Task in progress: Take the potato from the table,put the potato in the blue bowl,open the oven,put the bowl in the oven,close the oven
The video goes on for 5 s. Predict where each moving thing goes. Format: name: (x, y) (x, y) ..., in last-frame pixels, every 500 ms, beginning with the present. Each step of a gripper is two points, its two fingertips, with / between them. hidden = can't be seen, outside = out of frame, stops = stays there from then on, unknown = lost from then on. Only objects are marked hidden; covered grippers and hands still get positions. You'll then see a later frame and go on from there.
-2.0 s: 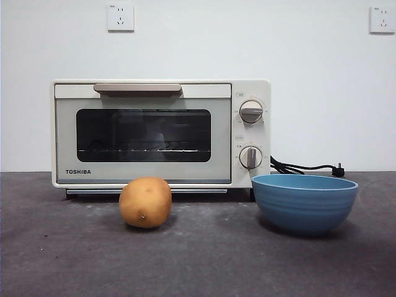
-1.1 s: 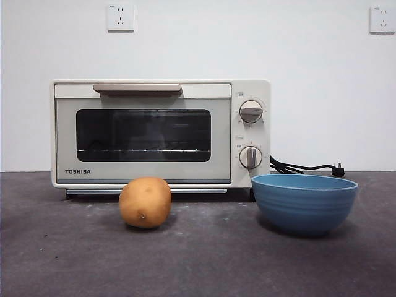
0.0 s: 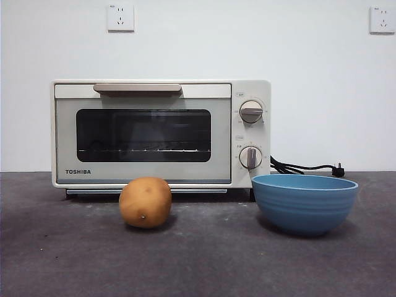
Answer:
orange-brown potato: (145, 202) (145, 202) (145, 202) (145, 202) (145, 202) (146, 202) (156, 164) (282, 75) (298, 167) (302, 195) (302, 199)
right gripper: outside outside outside (170, 19)/(227, 75) (123, 137)/(186, 149) (107, 198)/(175, 206) (132, 161)/(182, 164) (257, 74)/(305, 69) (270, 168)/(317, 164) (275, 195)/(320, 193) (285, 102)/(336, 113)

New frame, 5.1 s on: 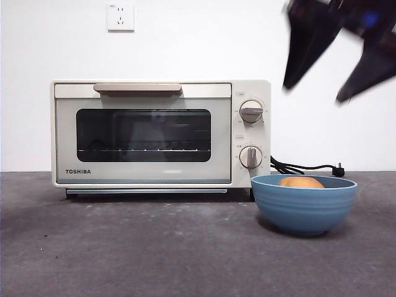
orange-brown potato: (302, 199) (302, 199) (302, 199) (302, 199) (302, 199) (302, 199) (302, 199) (303, 197) (227, 124) (177, 117) (175, 126)
blue bowl: (304, 204) (304, 204) (304, 204) (304, 204) (304, 204) (304, 204) (304, 204) (307, 204) (229, 132) (176, 121) (173, 128)
oven door with glass window: (143, 133) (143, 133) (143, 133) (135, 137) (131, 175) (129, 192) stops
left gripper: outside (99, 42)/(101, 39) (124, 82)/(127, 80) (135, 104)/(138, 100) (110, 76)/(113, 73) outside outside outside outside outside outside
right gripper: (286, 88)/(338, 101) outside outside outside (347, 27)/(395, 36) (344, 88)/(395, 97) (330, 179)/(376, 186) (344, 196)/(353, 198) (271, 129)/(278, 131) (212, 120)/(217, 123) (205, 129)/(209, 131)

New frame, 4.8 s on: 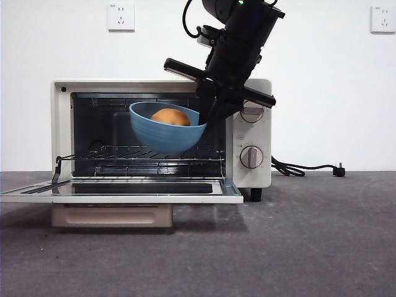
orange-brown potato: (170, 126) (182, 127) (181, 132) (179, 134) (179, 134) (179, 134) (179, 134) (179, 134) (179, 134) (179, 134) hidden
blue bowl: (168, 128) (181, 129) (179, 135) (176, 137) (176, 137) (176, 137) (176, 137) (176, 137) (176, 137) (176, 137) (178, 131)
oven door with glass window: (129, 192) (129, 192) (129, 192) (129, 192) (129, 192) (129, 192) (129, 192) (129, 192) (129, 192) (129, 192) (129, 175)
left gripper: outside outside outside outside outside (23, 22)/(26, 18) (14, 83)/(17, 79) (6, 151)/(9, 147) (7, 199)/(10, 195) (16, 219)/(20, 216) (29, 199)/(32, 195)
right gripper: (200, 130)/(205, 132) (212, 129)/(216, 131) (208, 120)/(221, 132) (203, 118)/(222, 132) (213, 84)/(233, 90) outside outside outside outside outside outside

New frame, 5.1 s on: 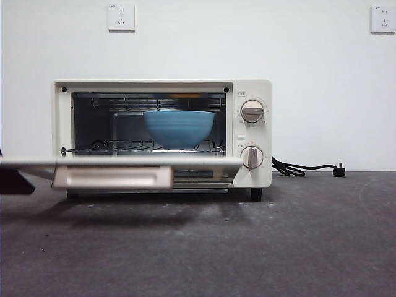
oven door with glass window: (129, 171) (135, 140) (143, 133) stops
left gripper: (32, 193)/(35, 189) (46, 148)/(49, 145) (52, 116)/(54, 112) (50, 78)/(52, 75) (30, 45)/(33, 41) outside outside outside outside outside outside

